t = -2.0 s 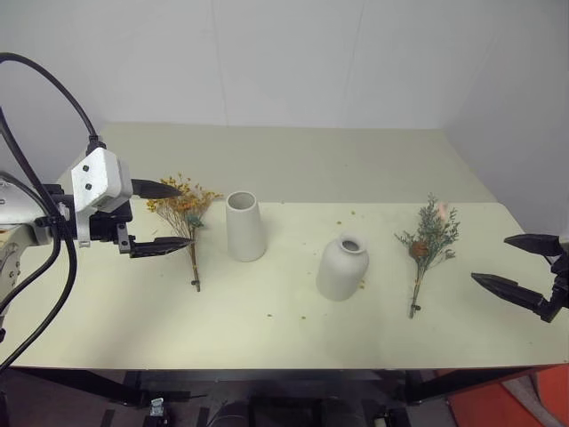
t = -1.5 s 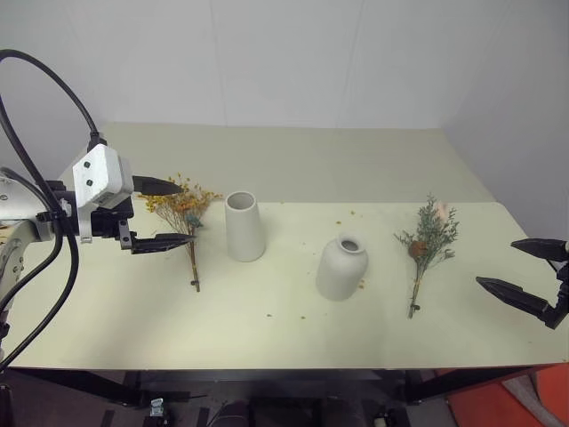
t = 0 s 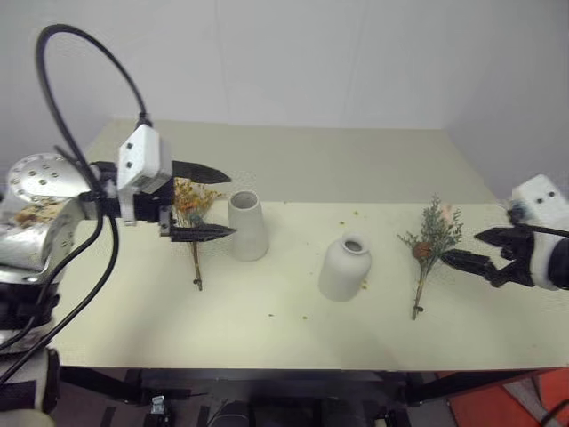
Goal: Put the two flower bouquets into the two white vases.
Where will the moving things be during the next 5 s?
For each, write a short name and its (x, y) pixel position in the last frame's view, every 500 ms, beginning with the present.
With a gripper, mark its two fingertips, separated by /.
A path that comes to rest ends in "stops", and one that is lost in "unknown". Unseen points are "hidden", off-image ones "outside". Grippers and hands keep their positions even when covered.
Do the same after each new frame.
green bouquet with pine cone: (428, 247) (428, 247) (428, 247) (427, 247) (427, 239) (455, 126) (457, 91) (425, 114) (404, 138) (367, 166) (323, 194)
left gripper: (232, 180)/(237, 230) (309, 172)/(302, 224) (329, 194)/(314, 243) (325, 197)/(311, 246) (311, 185)/(301, 234) (290, 181)/(285, 231) (273, 193)/(273, 240) (269, 197)/(270, 243) (266, 197)/(268, 244) (264, 196)/(266, 242) (263, 194)/(266, 240)
right gripper: (473, 236)/(438, 256) (442, 254)/(414, 267) (424, 254)/(406, 261) (414, 263)/(408, 268) (422, 257)/(419, 264) (430, 178)/(427, 183) (406, 151)/(401, 154) (376, 175)/(370, 178) (361, 195)/(354, 198) (358, 207)/(339, 219) (366, 213)/(327, 241)

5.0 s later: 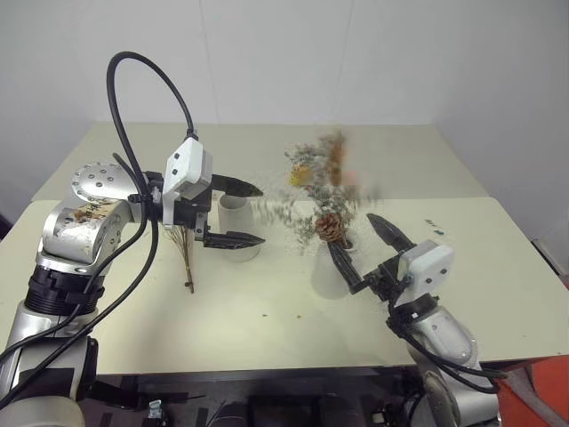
green bouquet with pine cone: (323, 194) (313, 181) (313, 181) (315, 181) stops
yellow flower bouquet: (183, 222) (183, 222) (183, 222) (183, 222) (183, 222) (183, 222) (183, 222) (179, 201) (175, 180) (171, 135) (160, 52)
left gripper: (263, 194)/(266, 240) (264, 194)/(267, 240) (248, 194)/(252, 239) (150, 132)/(187, 149) (167, 165)/(194, 181) (184, 198)/(201, 214) (196, 226)/(206, 242) (189, 214)/(197, 226) (183, 202)/(188, 211) (180, 173)/(182, 177) (186, 95)/(190, 99)
right gripper: (366, 213)/(327, 241) (394, 213)/(352, 230) (414, 234)/(375, 259) (445, 107)/(405, 156) (409, 130)/(385, 182) (373, 154)/(365, 208) (347, 175)/(351, 230) (347, 155)/(348, 209) (347, 135)/(345, 189) (343, 113)/(339, 165) (340, 120)/(333, 171)

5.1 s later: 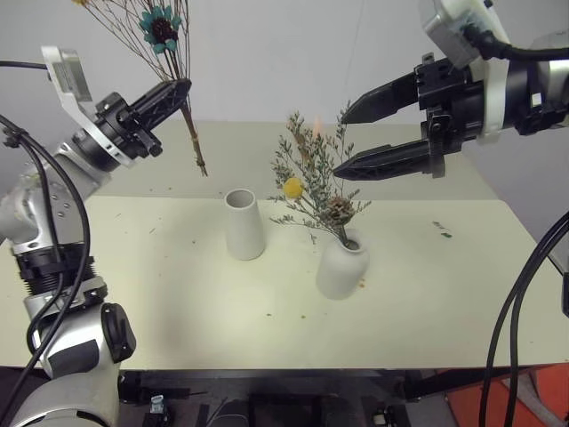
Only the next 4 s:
yellow flower bouquet: (158, 36) (181, 50) (208, 68) (227, 91) (239, 134) (243, 154) stops
left gripper: (188, 80)/(191, 84) (213, 102)/(216, 106) (236, 125)/(238, 129) (244, 153)/(246, 156) (242, 164)/(248, 181) (208, 164)/(223, 195) (167, 166)/(191, 204) (159, 173)/(183, 212) (139, 162)/(164, 208)
right gripper: (340, 122)/(332, 173) (342, 127)/(330, 179) (344, 130)/(330, 181) (349, 130)/(334, 181) (353, 130)/(336, 181) (368, 133)/(350, 181) (401, 149)/(380, 194) (459, 188)/(434, 235) (458, 194)/(429, 237)

